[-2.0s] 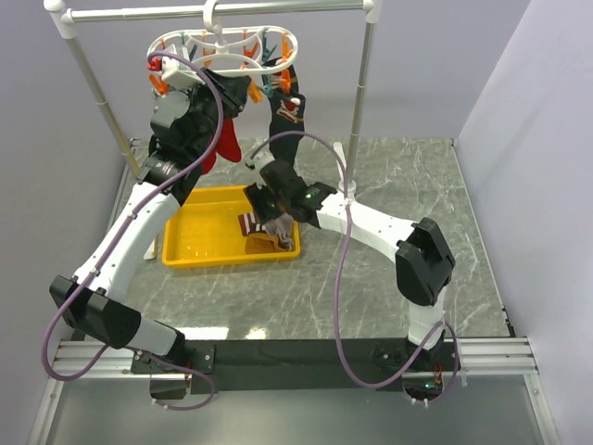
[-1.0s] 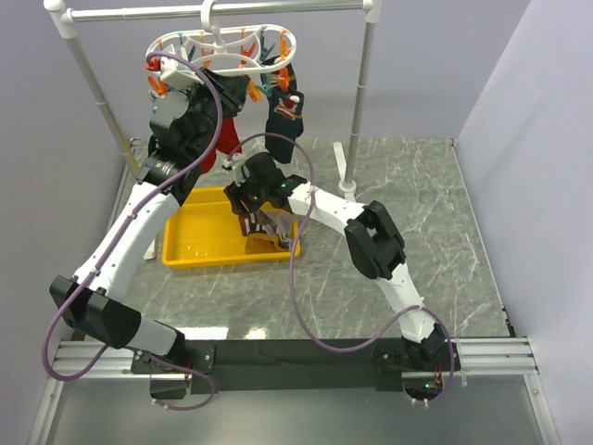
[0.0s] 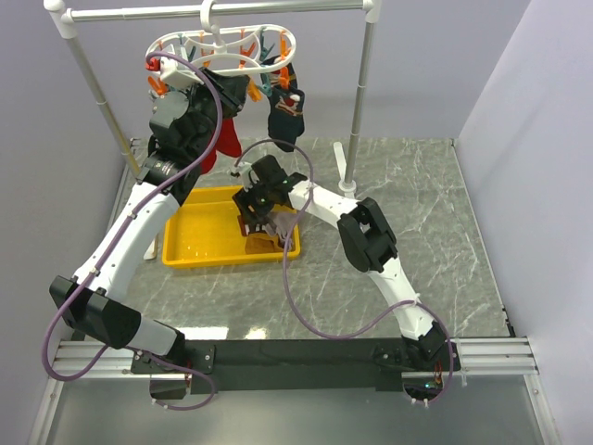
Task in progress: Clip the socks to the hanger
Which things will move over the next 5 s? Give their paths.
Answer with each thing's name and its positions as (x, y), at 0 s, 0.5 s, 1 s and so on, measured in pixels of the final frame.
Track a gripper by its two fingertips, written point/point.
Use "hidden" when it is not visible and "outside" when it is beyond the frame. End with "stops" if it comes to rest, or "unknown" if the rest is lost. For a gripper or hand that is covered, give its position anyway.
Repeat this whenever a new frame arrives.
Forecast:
robot's left gripper: (241, 78)/(245, 76) (241, 78)/(245, 76) (240, 81)/(245, 79) (238, 83)/(243, 81) (237, 84)/(242, 82) (236, 84)/(240, 82) (235, 85)/(240, 83) (230, 85)/(234, 83) stops
robot's right gripper: (243, 223)/(255, 211) (248, 221)/(248, 221) (253, 193)/(253, 193) (259, 228)/(259, 228) (261, 240)/(266, 233) (265, 248)/(268, 234) (268, 240)/(268, 223) (268, 247)/(266, 231) (267, 249)/(265, 235) (265, 244)/(265, 242) (254, 224)/(254, 224)

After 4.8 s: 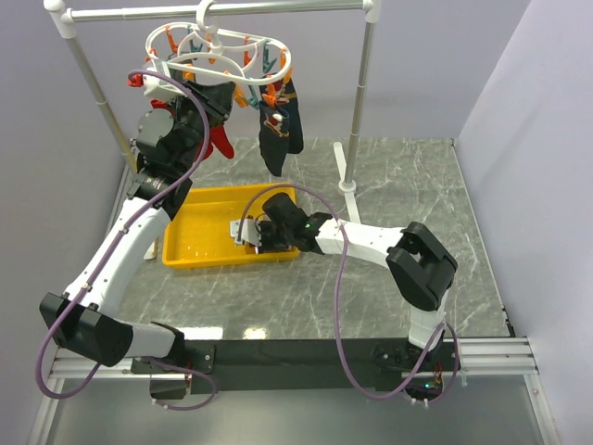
grey sock with striped cuff: (271, 233) (269, 209) (254, 179) (258, 152) (260, 165) (266, 164) (265, 166) (263, 159) (262, 157) stops
robot's right gripper: (262, 241)/(262, 241) (244, 186)/(244, 186) (249, 143)/(249, 143) (251, 120)/(251, 120) (243, 129)/(243, 129) (259, 121)/(259, 121) (261, 123)/(261, 123) (259, 119)/(259, 119) (256, 117)/(256, 117) stops

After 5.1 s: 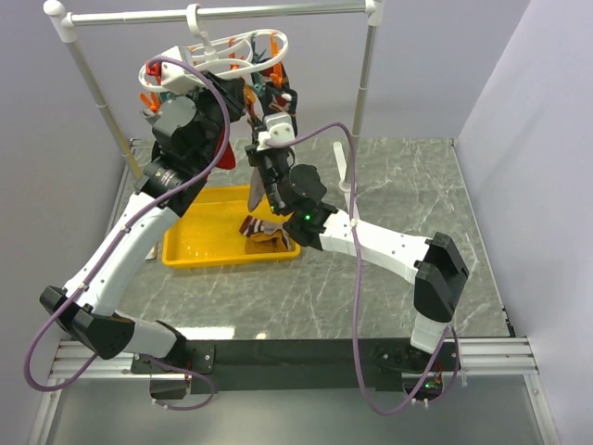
grey sock with striped cuff: (258, 158) (259, 156) (257, 154) (254, 155) (256, 162) (242, 156) (237, 148) (238, 157) (243, 147) stops
robot's left gripper: (235, 81)/(241, 79) (236, 81)/(242, 79) (236, 81)/(242, 78) (232, 83)/(248, 76) (222, 86)/(248, 74) (210, 92)/(235, 79) (217, 96)/(238, 88) (228, 98)/(246, 91) (243, 93)/(256, 86) (246, 84)/(252, 81) (241, 83)/(248, 80)
robot's right gripper: (253, 117)/(253, 117) (250, 114)/(250, 114) (250, 109)/(250, 109) (248, 108)/(248, 108) (244, 117)/(244, 117) (227, 132)/(232, 128) (235, 127)/(260, 113) (255, 129)/(271, 121) (260, 128)/(275, 121) (252, 124)/(266, 117) (244, 115)/(258, 108)

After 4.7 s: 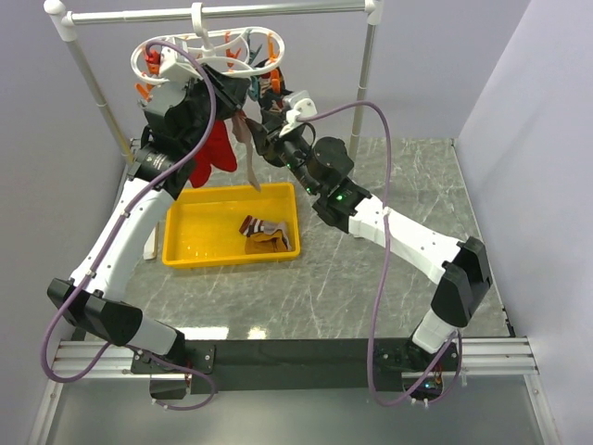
grey sock with striped cuff: (246, 146) (243, 145) (241, 143) (241, 142) (240, 144) (235, 147) (233, 152) (235, 156) (233, 154) (233, 154) (228, 156)
robot's left gripper: (242, 83)/(249, 80) (240, 83)/(247, 80) (236, 81)/(244, 78) (235, 81)/(242, 78) (234, 82)/(242, 79) (235, 89)/(248, 86) (230, 95)/(251, 90) (231, 96)/(247, 89) (235, 94)/(248, 89) (239, 95)/(249, 91) (238, 90)/(244, 88)
robot's right gripper: (247, 118)/(261, 110) (245, 114)/(258, 107) (245, 105)/(259, 99) (246, 103)/(260, 97) (251, 92)/(259, 88) (244, 100)/(250, 97) (240, 104)/(245, 100) (238, 105)/(242, 101) (239, 105)/(243, 102) (241, 105)/(245, 102) (232, 115)/(247, 101)

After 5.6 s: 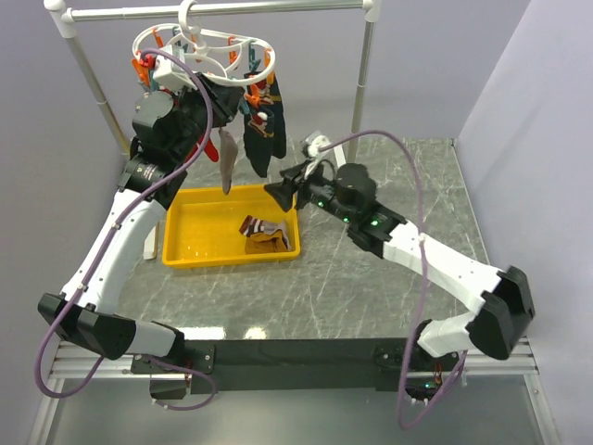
grey sock with striped cuff: (267, 229) (267, 229) (267, 229) (267, 229) (267, 229) (267, 229) (267, 229) (269, 220) (264, 192) (258, 178) (245, 167)
robot's right gripper: (265, 186)/(279, 173) (251, 219)/(262, 209) (243, 217)/(255, 211) (245, 217)/(254, 213) (247, 218)/(254, 215) (246, 218)/(252, 216) (250, 217)/(250, 217) (255, 194)/(255, 194) (258, 160)/(258, 160) (257, 145)/(257, 145) (236, 126)/(236, 126)

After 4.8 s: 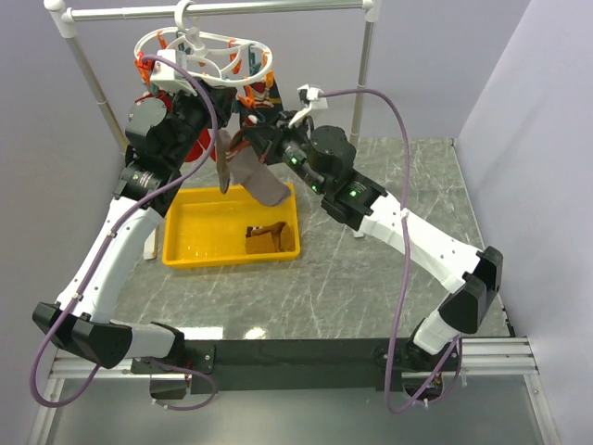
grey sock with striped cuff: (255, 171) (245, 166) (246, 164) (247, 162) (248, 160) (252, 160) (253, 159) (250, 157) (249, 154) (250, 153) (252, 150)
robot's left gripper: (225, 87)/(233, 87) (225, 87)/(232, 87) (223, 91)/(231, 92) (224, 94)/(232, 96) (224, 96)/(232, 98) (224, 97)/(231, 99) (222, 97)/(230, 99) (222, 99)/(230, 101) (222, 100)/(230, 102) stops
robot's right gripper: (245, 130)/(245, 130) (235, 128)/(235, 128) (242, 119)/(242, 119) (241, 114)/(241, 114) (241, 114)/(241, 114) (241, 113)/(241, 113) (241, 112)/(241, 112) (241, 110)/(241, 110) (238, 106)/(238, 106) stops

